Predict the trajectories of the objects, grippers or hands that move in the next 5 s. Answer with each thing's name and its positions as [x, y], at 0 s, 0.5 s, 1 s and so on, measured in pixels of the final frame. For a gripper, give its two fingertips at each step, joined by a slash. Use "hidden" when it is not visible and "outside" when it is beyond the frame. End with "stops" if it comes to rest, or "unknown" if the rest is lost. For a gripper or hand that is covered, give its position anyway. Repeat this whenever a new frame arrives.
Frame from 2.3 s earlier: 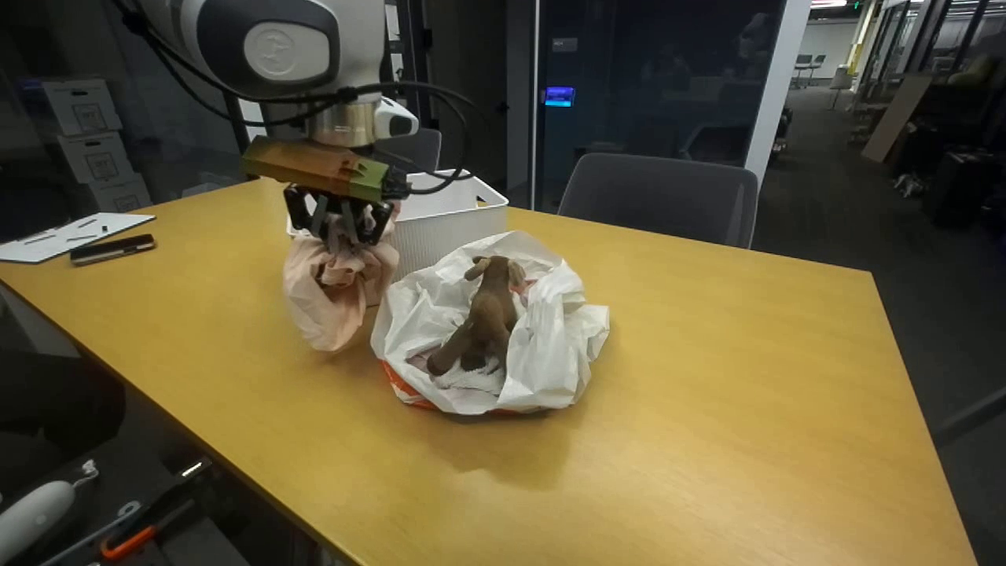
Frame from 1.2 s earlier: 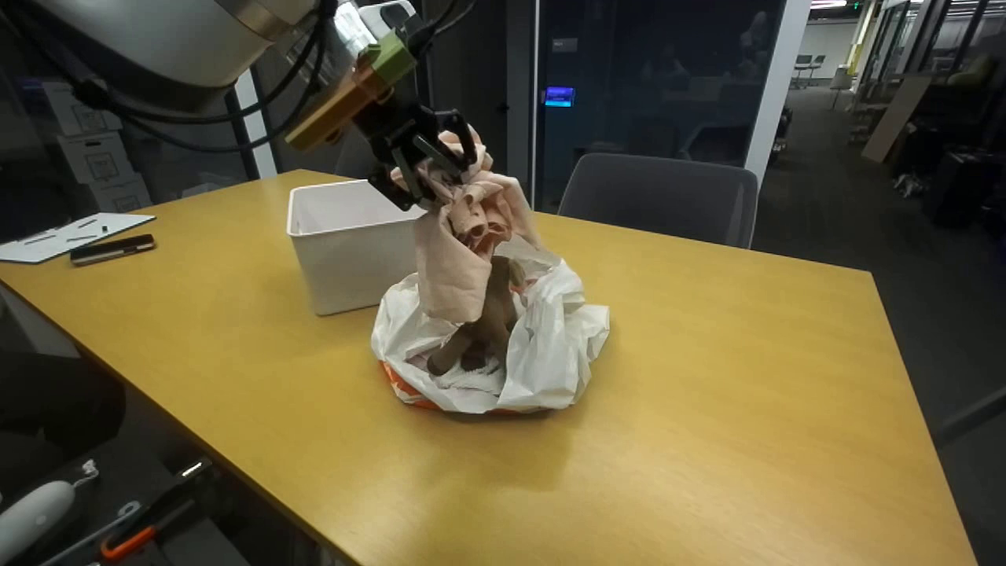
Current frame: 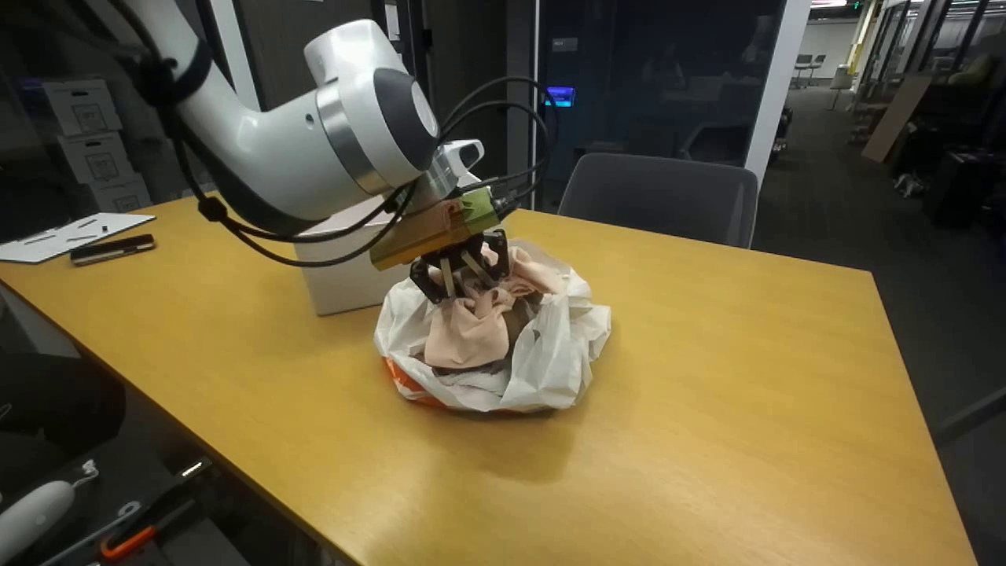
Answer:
pink cloth: [486, 311] [489, 316] [499, 312] [502, 301] stops
white and orange plastic bag: [494, 327] [510, 327] [523, 326] stops
brown plush animal: [487, 319] [504, 322] [518, 320] stops
gripper: [491, 303]/[478, 308] [486, 328]/[473, 330] [499, 324]/[481, 327] [501, 300]/[450, 312] [458, 276]/[399, 287] [416, 286]/[358, 284] [457, 313]/[397, 303] [454, 334]/[395, 322] [451, 327]/[393, 319] [450, 337]/[403, 331] [438, 337]/[422, 335]

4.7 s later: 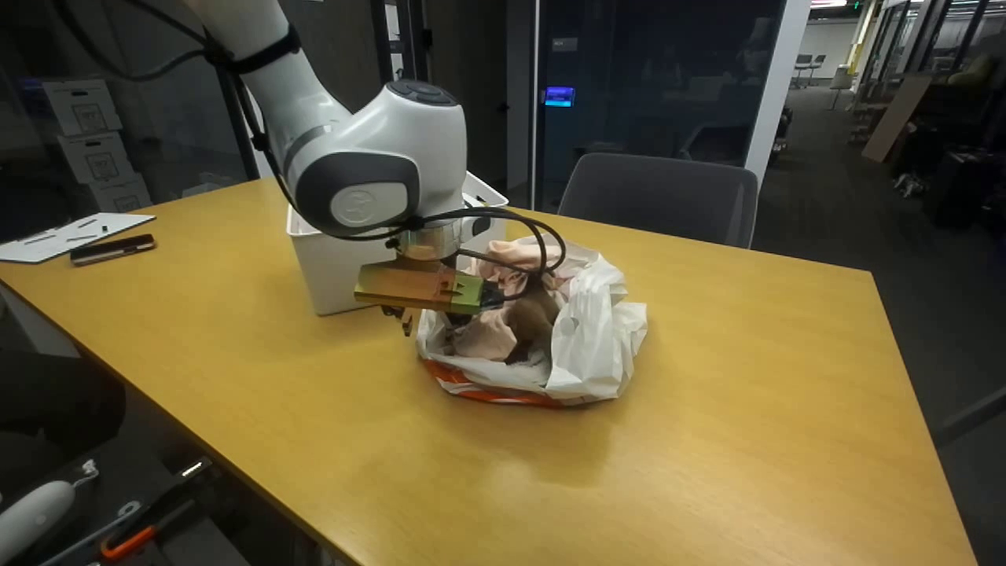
pink cloth: [500, 296] [497, 295] [479, 293] [446, 285] [450, 271] [436, 264] [419, 278] [402, 291] [393, 295] stops
white and orange plastic bag: [531, 324] [529, 324] [515, 323] [487, 319] [477, 311] [454, 308] [444, 316] [433, 324] stops
brown plush animal: [525, 318] [522, 317] [506, 315] [475, 310] [470, 307] [454, 307] [445, 313] [436, 319] [424, 318] stops
gripper: [448, 338]/[410, 334] [433, 334]/[429, 334] [411, 324]/[408, 323] [389, 280]/[387, 279] [385, 247]/[383, 247] [361, 213]/[359, 214] [351, 269]/[349, 269] [311, 282]/[309, 282] [355, 276]/[315, 273] [397, 245]/[327, 250] [401, 238]/[332, 248]

